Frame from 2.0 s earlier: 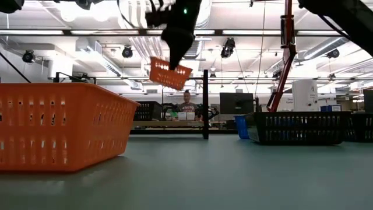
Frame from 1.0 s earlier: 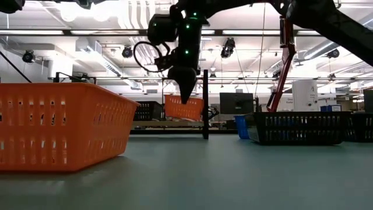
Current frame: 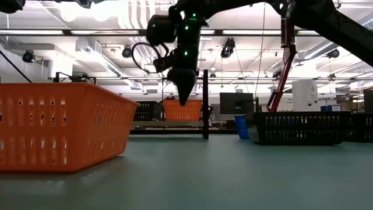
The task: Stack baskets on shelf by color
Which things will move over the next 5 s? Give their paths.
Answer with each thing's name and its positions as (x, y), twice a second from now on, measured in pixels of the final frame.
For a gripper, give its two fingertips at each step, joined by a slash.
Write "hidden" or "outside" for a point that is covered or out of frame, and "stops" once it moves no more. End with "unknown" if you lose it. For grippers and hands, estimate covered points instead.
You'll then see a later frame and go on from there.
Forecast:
orange plastic basket: (63, 127) (63, 127) (63, 127) (63, 127) (63, 127) (63, 127) (64, 127) (75, 125) (93, 122) (92, 127) (92, 127)
robot's left gripper: outside outside (147, 5)/(146, 5) (150, 22)/(150, 22) (59, 46)/(59, 46) (79, 80)/(74, 78) (94, 118)/(80, 119) (98, 113)/(98, 113) (87, 105)/(89, 105) (68, 96)/(59, 95) (71, 98)/(50, 95)
robot's right gripper: (182, 106)/(183, 104) (180, 41)/(180, 42) (216, 28)/(214, 29) (231, 20)/(229, 20) (230, 18)/(229, 18) (232, 24)/(231, 24) (233, 26)/(231, 26) (233, 26)/(231, 26) (233, 27)/(232, 27) (235, 31)/(233, 31) (235, 31)/(233, 31)

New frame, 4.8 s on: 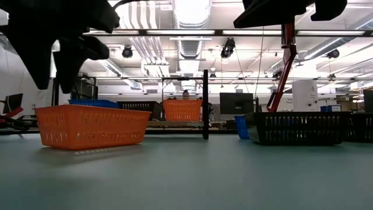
orange plastic basket: (92, 127) (92, 127) (94, 99) (131, 82) (168, 65) (178, 78) (181, 87) (182, 91) (182, 95) stops
robot's left gripper: (65, 92)/(44, 89) (70, 120)/(51, 119) (104, 76)/(104, 76) (164, 19)/(164, 19) (183, 44)/(183, 44) (188, 70)/(188, 70) (191, 80)/(191, 80) (190, 83)/(190, 83) (189, 82)/(190, 83) (193, 61)/(194, 62) (194, 73)/(196, 74)
robot's right gripper: (235, 31)/(233, 31) (235, 32)/(234, 32) (241, 37)/(239, 37) (252, 23)/(251, 23) (266, 17)/(265, 17) (266, 18)/(265, 18) stops

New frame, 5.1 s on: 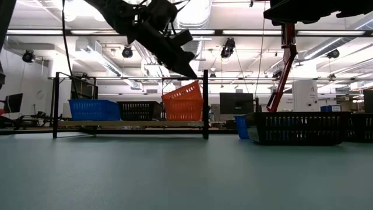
orange plastic basket: (182, 96) (182, 96) (182, 107) (182, 107) (182, 107) (182, 107) (178, 107) stops
robot's left gripper: (194, 76)/(195, 76) (196, 79)/(196, 79) (197, 81)/(197, 81) (172, 88)/(172, 88) (174, 89)/(174, 89) (167, 95)/(167, 95) (164, 96)/(164, 96) (167, 51)/(167, 51) (151, 27)/(151, 27) (144, 15)/(144, 15) (144, 15)/(144, 15)
robot's right gripper: (265, 20)/(263, 20) (265, 20)/(263, 20) (265, 20)/(264, 21) (265, 20)/(263, 20) (265, 20)/(263, 20) (264, 22)/(262, 23) (263, 25)/(261, 25) (263, 26)/(261, 27) (259, 52)/(257, 52) (278, 88)/(274, 91) (233, 103)/(240, 104)

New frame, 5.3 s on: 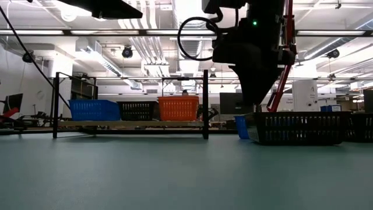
black plastic basket: (297, 128) (281, 128) (245, 128) (214, 129) (189, 129) (184, 129) (184, 129) (184, 129) (182, 125) (161, 89) (134, 47)
robot's left gripper: (142, 16)/(142, 16) (142, 18)/(142, 18) (142, 20)/(142, 20) (141, 20)/(141, 20) (145, 15)/(145, 15) (189, 8)/(189, 8) (200, 56)/(204, 46) (200, 95)/(206, 90) (189, 118)/(191, 117) (158, 73)/(158, 73) (111, 9)/(111, 9)
robot's right gripper: (247, 114)/(254, 112) (242, 126)/(250, 123) (226, 127)/(227, 126) (176, 103)/(178, 105) (209, 74)/(204, 78) (219, 22)/(211, 22) outside outside outside (251, 0)/(249, 0) (255, 7)/(252, 7)

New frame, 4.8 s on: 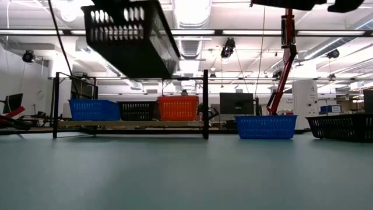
black plastic basket: (132, 41) (136, 56) (139, 71) (141, 86) (143, 98) (141, 100) (140, 101) (139, 101) (139, 102) (139, 103) (138, 109)
robot's left gripper: (120, 19)/(120, 19) (114, 14)/(114, 14) (135, 65)/(135, 65) (141, 88)/(141, 88) (141, 93)/(141, 93) (143, 80)/(142, 81) (142, 78)/(141, 79) (146, 87)/(146, 89) (144, 90)/(144, 91) (143, 81)/(143, 81) (143, 88)/(143, 89)
robot's right gripper: (254, 6)/(252, 6) (254, 5)/(252, 5) (253, 1)/(251, 1) outside outside outside outside outside outside outside (252, 0)/(250, 0)

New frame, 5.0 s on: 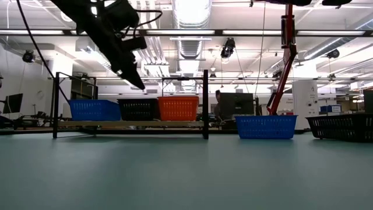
robot's left gripper: (143, 88)/(143, 89) (141, 100)/(141, 100) (143, 65)/(143, 64) (137, 73)/(137, 73) (134, 98)/(134, 98) (134, 86)/(134, 86) (162, 81)/(162, 82) (176, 93)/(176, 93) (178, 95)/(178, 96) (172, 75)/(172, 75) (175, 59)/(174, 59)
robot's right gripper: (252, 0)/(250, 0) (252, 1)/(250, 1) (251, 3)/(249, 5) (238, 15)/(236, 17) (230, 12)/(228, 13) (231, 15)/(229, 16) (238, 28)/(236, 29) (245, 37)/(243, 38) (249, 43)/(247, 44) (252, 49)/(250, 50) (252, 60)/(250, 60)

